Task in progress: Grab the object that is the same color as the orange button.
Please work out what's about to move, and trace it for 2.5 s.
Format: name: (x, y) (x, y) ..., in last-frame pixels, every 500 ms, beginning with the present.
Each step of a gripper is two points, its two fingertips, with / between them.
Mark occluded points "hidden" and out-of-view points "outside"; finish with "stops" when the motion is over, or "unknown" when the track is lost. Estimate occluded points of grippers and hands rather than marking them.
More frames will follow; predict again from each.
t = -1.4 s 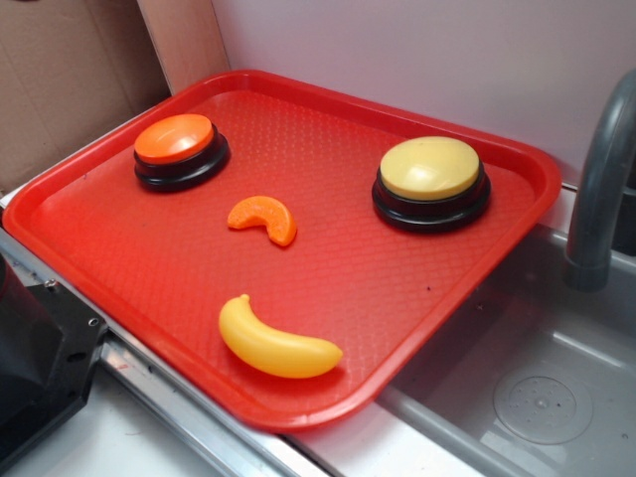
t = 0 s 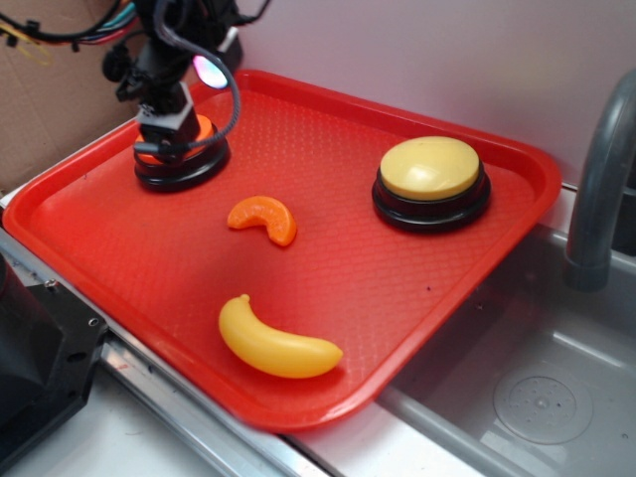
orange toy fruit slice: (264, 218) (264, 218) (264, 218) (267, 216) (272, 213) (275, 211)
robot's right gripper: (231, 92)/(198, 153) (295, 146)/(247, 194) (300, 198)/(254, 242) (315, 209)/(278, 257) (305, 216)/(284, 246) (294, 210)/(277, 239)

